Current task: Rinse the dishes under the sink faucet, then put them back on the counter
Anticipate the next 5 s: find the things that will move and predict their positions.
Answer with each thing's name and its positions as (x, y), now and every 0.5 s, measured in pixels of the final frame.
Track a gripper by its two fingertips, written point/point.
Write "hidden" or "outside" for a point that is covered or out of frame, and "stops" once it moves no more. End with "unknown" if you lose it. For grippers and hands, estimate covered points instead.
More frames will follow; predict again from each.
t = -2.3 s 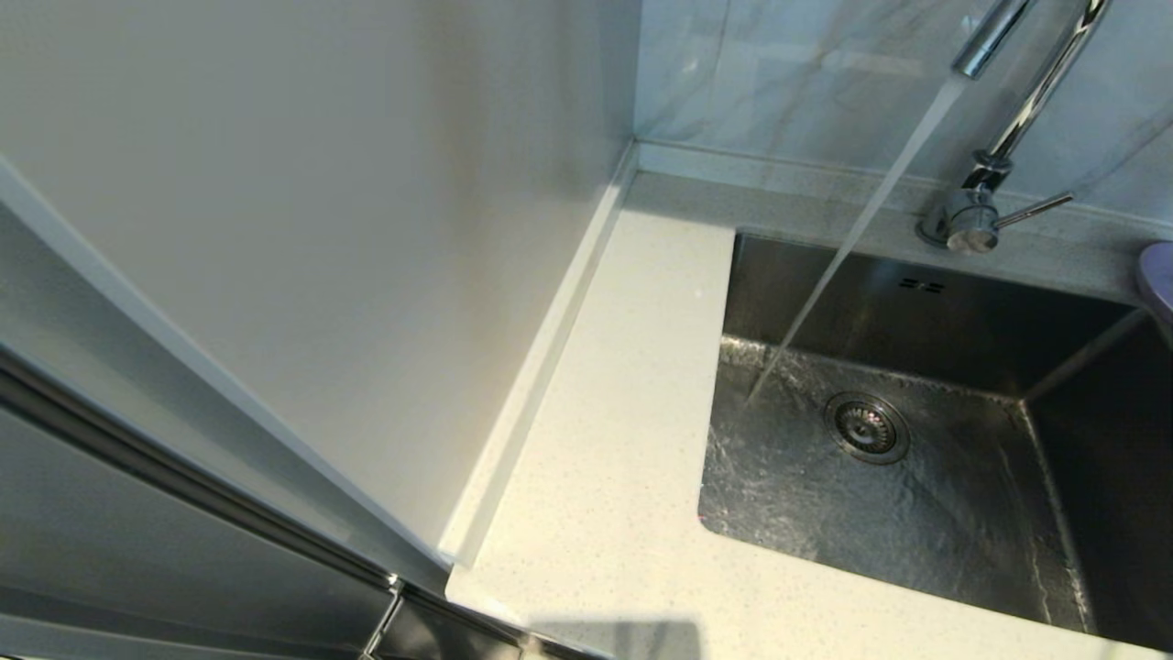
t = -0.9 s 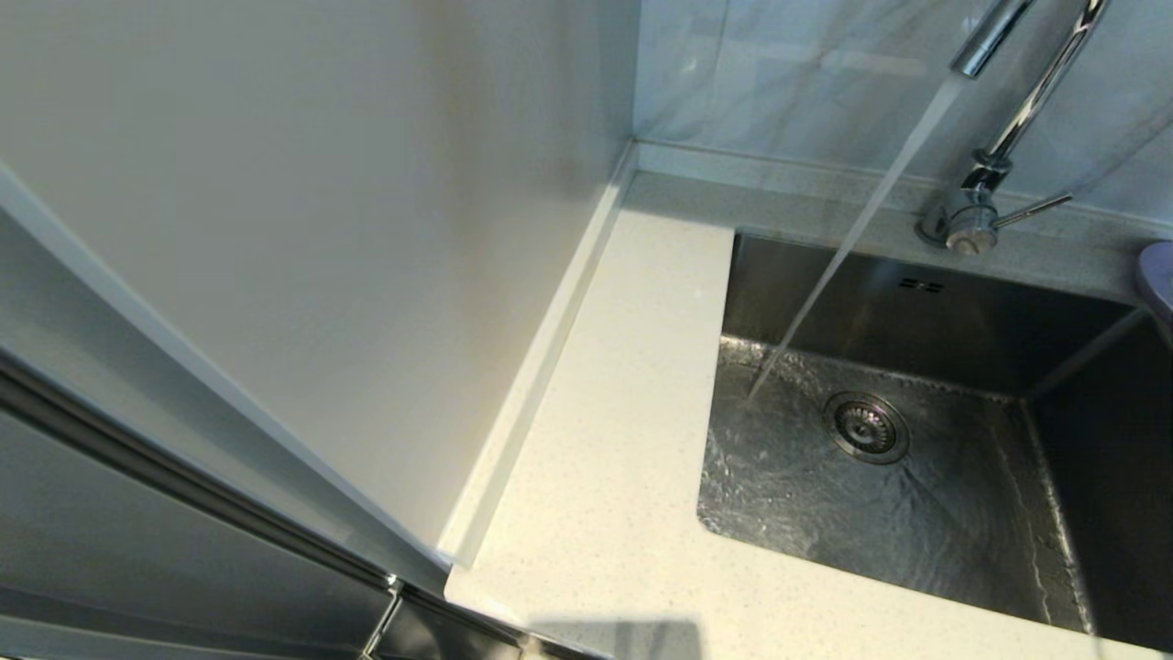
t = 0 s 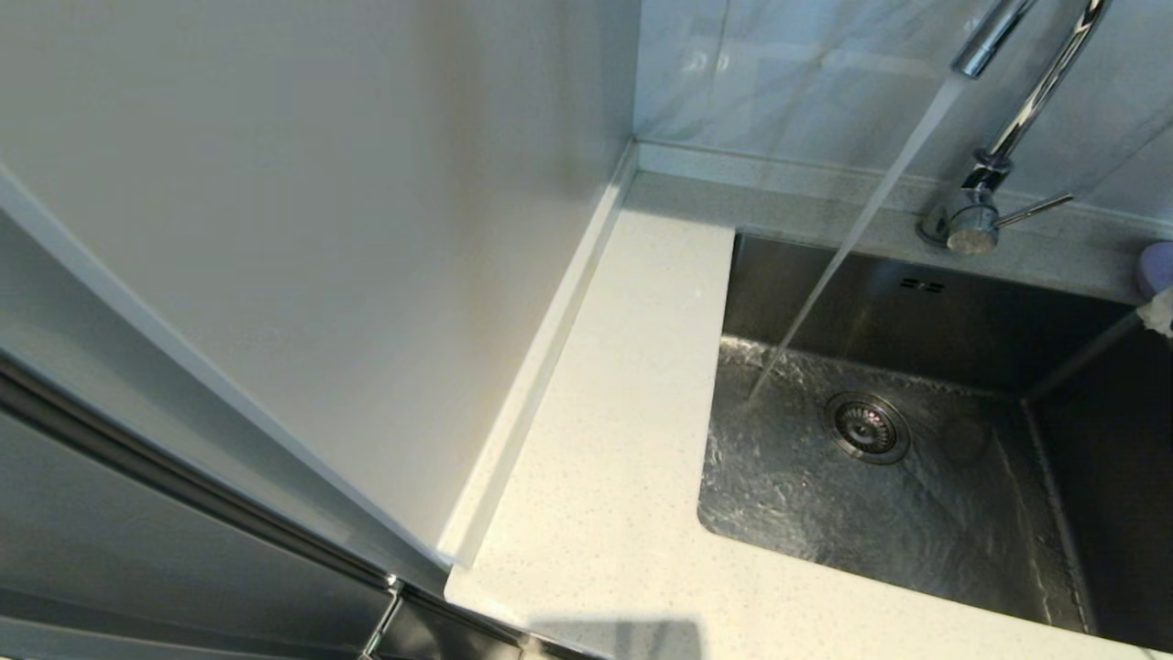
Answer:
purple plate: (1162, 286) (1162, 286) (1162, 286) (1162, 285) (1164, 282) (1164, 266) (1166, 233) (1163, 245) (1149, 334) (1128, 318) (1090, 311)
robot's right gripper: (1148, 322)/outside (1127, 323)/outside (1117, 321)/outside (1131, 322)/outside (1161, 315)/(1163, 314) (1158, 306)/(1160, 305) (1171, 267)/outside outside outside (1150, 318)/(1151, 318) (1139, 331)/(1138, 330)

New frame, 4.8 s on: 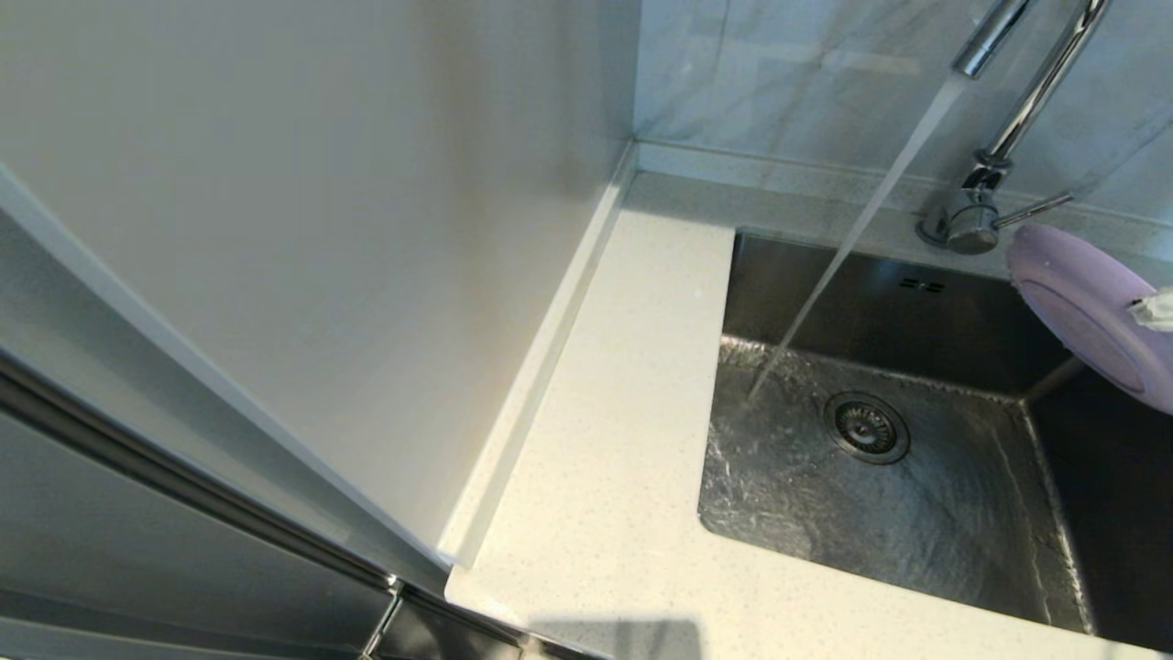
purple plate: (1107, 321) (1064, 297) (1032, 304) (988, 263) (955, 247) (945, 254) (974, 270) (1030, 290) (1027, 283) (983, 264) (956, 268)
robot's right gripper: (1136, 318)/(1136, 317) (1116, 318)/(1115, 316) (1095, 320)/(1093, 319) (1012, 248)/(1011, 248) (975, 228)/(975, 228) (958, 230)/(958, 230) (978, 247)/(978, 247) (1054, 230)/(1054, 231) (1053, 184)/(1053, 187) (995, 145)/(995, 148) (961, 160)/(961, 162)

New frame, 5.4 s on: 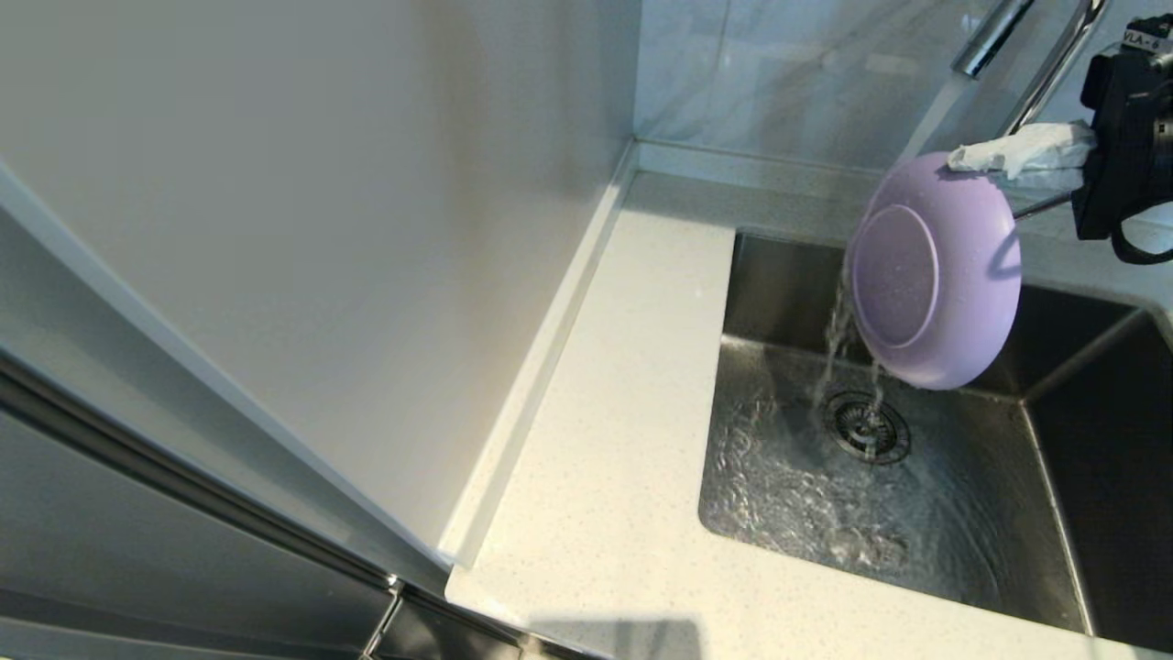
purple plate: (935, 271) (947, 273) (1012, 313) (1111, 374) (1148, 338) (1157, 267) (1159, 246) (1154, 253) (1156, 262) stops
robot's right gripper: (947, 175)/(947, 177) (944, 192)/(944, 194) (1010, 183)/(1010, 186) (1110, 319)/(1111, 320) (1156, 324)/(1158, 324) outside (1166, 278)/(1169, 278) (1135, 287)/(1138, 287) (1147, 290)/(1149, 289) stops

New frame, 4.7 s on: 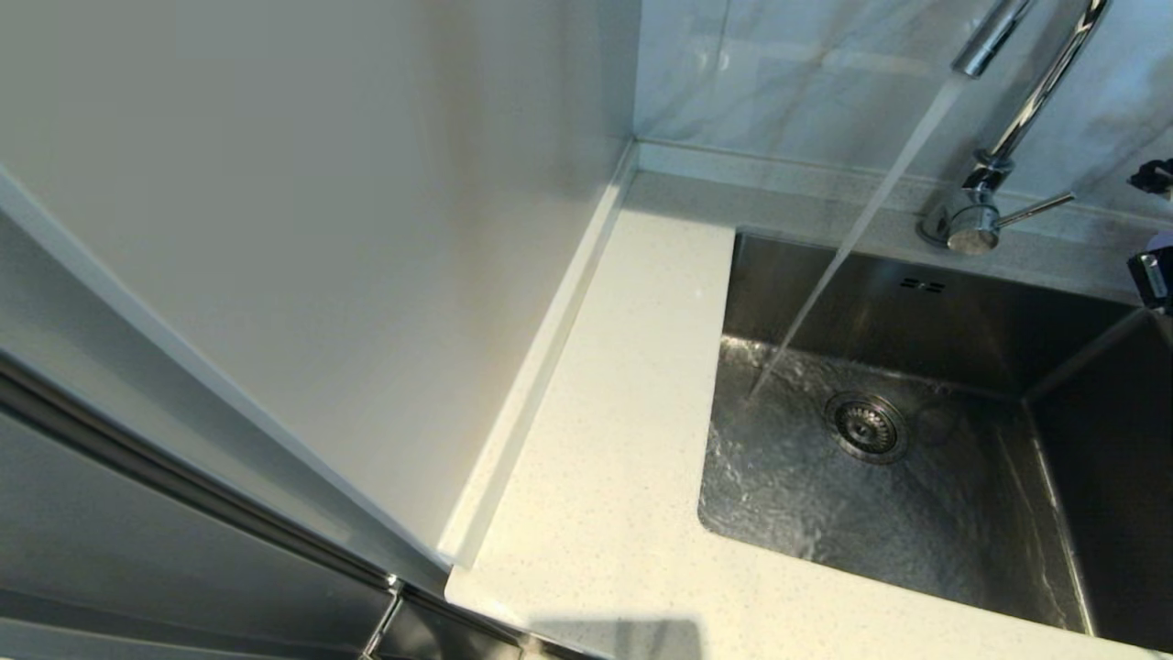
purple plate: (1160, 269) (1158, 276) (1155, 297) stops
robot's right gripper: (1154, 299)/(1157, 298) (1150, 297)/(1152, 297) (1125, 292)/outside (1123, 264)/outside outside outside outside (1126, 246)/(1126, 247) (1084, 255)/(1085, 256) (1053, 254)/(1053, 255) (1045, 203)/(1046, 204)

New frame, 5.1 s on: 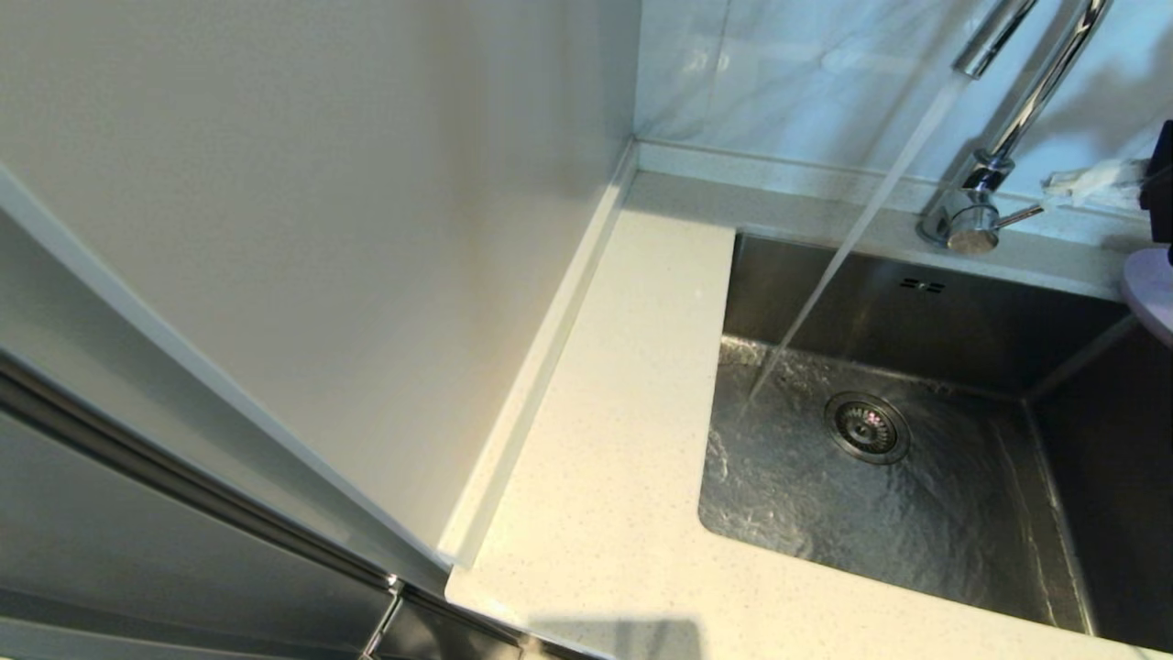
chrome faucet lever: (1032, 211) (1032, 211) (1032, 211) (1032, 211) (1032, 211) (1032, 211) (1032, 211) (1032, 211) (1030, 205) (1027, 195) (1015, 188)
robot's right gripper: (1045, 195)/(1045, 196) (1046, 181)/(1046, 182) (1057, 154)/(1058, 155) (1047, 177)/(1047, 179) (1040, 278)/(1041, 278) (1036, 290)/(1037, 291) (1029, 260)/(1030, 261) (1025, 252)/(1025, 253) (1028, 233)/(1028, 234) (1022, 208)/(1022, 209) (1016, 190)/(1017, 191)

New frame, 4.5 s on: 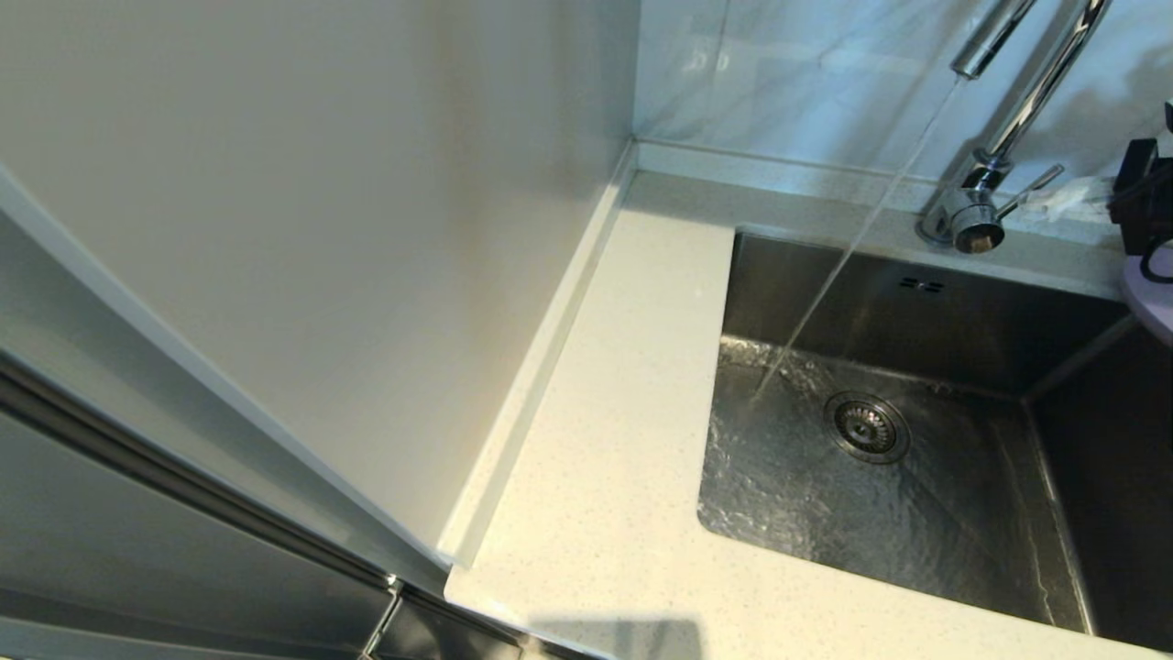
robot's right gripper: (1021, 206)/(1022, 207) (1016, 190)/(1017, 191) (1023, 211)/(1024, 212) (1091, 327)/(1093, 328) outside outside outside outside outside outside outside

